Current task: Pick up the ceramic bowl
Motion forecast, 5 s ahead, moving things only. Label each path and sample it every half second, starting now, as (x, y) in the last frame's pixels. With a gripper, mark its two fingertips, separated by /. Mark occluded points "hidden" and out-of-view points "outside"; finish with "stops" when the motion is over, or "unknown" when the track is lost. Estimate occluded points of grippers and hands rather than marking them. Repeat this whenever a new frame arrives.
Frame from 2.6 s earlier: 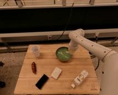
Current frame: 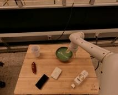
green ceramic bowl: (64, 54) (64, 54) (64, 54) (64, 54) (64, 54) (64, 54) (64, 54) (64, 54) (66, 53) (67, 53) (68, 51)
robot's right gripper: (75, 58)/(67, 54) (73, 55)/(69, 53) (71, 53)/(70, 52) (74, 55)/(68, 53) (77, 58)/(67, 54) (78, 59)/(67, 54) (78, 60)/(68, 56) (74, 59)/(71, 57) (73, 58)/(73, 58) (73, 58)/(73, 57) (75, 55)/(75, 55)

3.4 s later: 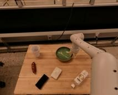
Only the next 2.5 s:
green ceramic bowl: (64, 54) (66, 54) (67, 53) (68, 52) (70, 49) (72, 45)
robot's right gripper: (75, 59)/(71, 57) (73, 58)/(73, 58) (73, 58)/(73, 57) (75, 56)/(74, 56) (77, 51)/(77, 50) (79, 46)/(79, 46)

